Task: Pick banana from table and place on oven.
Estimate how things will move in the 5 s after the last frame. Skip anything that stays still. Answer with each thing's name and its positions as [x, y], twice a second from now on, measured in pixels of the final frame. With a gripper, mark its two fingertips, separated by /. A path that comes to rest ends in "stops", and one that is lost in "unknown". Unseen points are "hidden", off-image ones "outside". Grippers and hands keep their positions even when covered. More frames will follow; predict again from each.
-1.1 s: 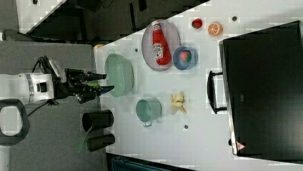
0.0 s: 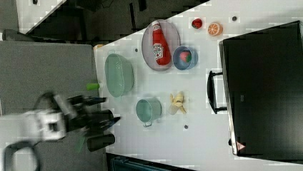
plush peeled banana: [178, 103] [178, 103] [177, 103] [177, 102] [176, 101] [161, 99] [132, 102] [111, 112] [133, 110] [188, 110] [244, 110]
black robot gripper: [106, 99]/[120, 118] [137, 95]/[150, 111] [161, 93]/[172, 106] [166, 96]/[174, 106] [170, 100]/[176, 106] [156, 100]/[161, 106] [127, 104]/[133, 110] [105, 113]/[112, 122] [127, 111]/[134, 119] [184, 113]/[190, 121] [240, 114]/[246, 123]

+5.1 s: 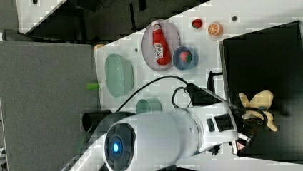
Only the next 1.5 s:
plush peeled banana: [257, 110] [255, 105] stops
black robot gripper: [253, 115]/[260, 124] [238, 110]/[247, 114] [184, 104]/[194, 113] [99, 98]/[108, 121]

